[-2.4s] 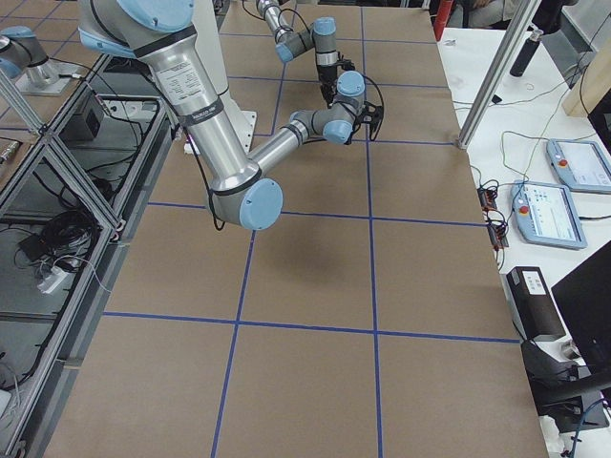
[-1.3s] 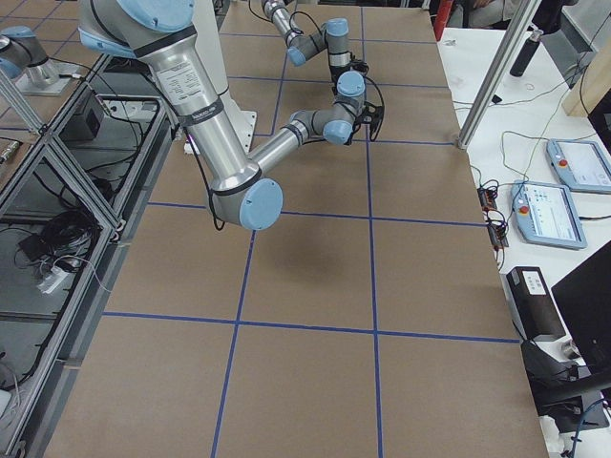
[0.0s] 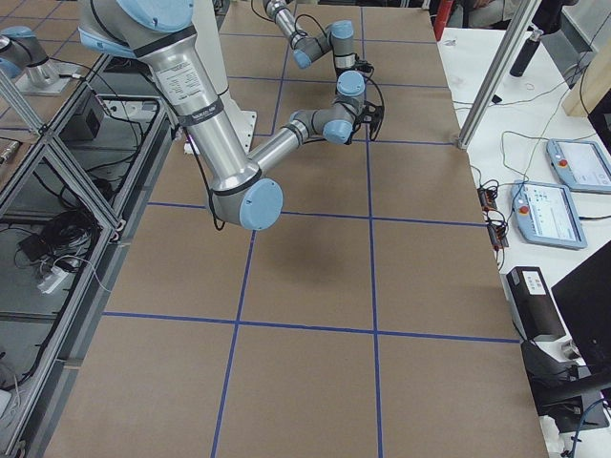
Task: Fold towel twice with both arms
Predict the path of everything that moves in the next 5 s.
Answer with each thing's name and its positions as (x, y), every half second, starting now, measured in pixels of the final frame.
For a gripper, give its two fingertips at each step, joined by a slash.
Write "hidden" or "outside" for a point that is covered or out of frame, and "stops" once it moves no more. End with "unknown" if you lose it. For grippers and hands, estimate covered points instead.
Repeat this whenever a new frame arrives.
robot's left gripper: (348, 112)/(348, 112) (349, 114)/(349, 114) (349, 117)/(357, 120) (349, 113)/(362, 118) (349, 115)/(361, 120) (351, 119)/(364, 123) (357, 121)/(370, 125) (365, 116)/(378, 120) (378, 92)/(393, 94) (383, 53)/(393, 55) (375, 24)/(377, 30)
robot's right gripper: (357, 120)/(349, 140) (357, 121)/(349, 141) (357, 122)/(349, 142) (357, 122)/(349, 142) (357, 122)/(349, 142) (358, 122)/(350, 142) (358, 122)/(350, 142) (358, 122)/(351, 142) (367, 133)/(360, 153) (374, 158)/(371, 179) (376, 198)/(377, 220)

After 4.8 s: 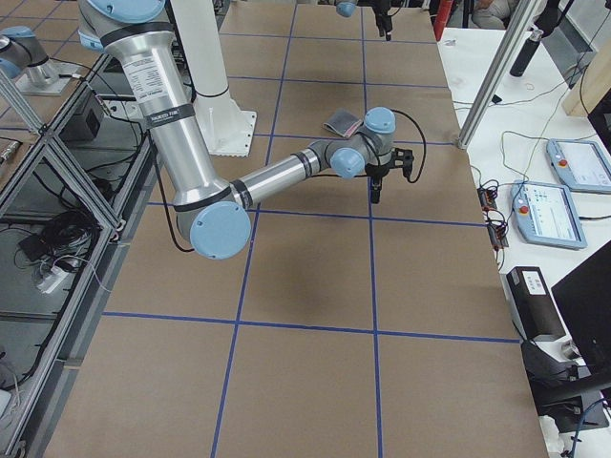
robot's left gripper: (380, 35)/(386, 39) (368, 13)/(367, 20) outside/(360, 8) outside outside outside outside outside outside stops
robot's right gripper: (376, 180)/(375, 202) (375, 222)/(379, 245) (365, 260)/(371, 287) (362, 263)/(366, 293) (355, 270)/(358, 301) (339, 288)/(341, 322) (320, 282)/(319, 316) (322, 278)/(320, 312) stops

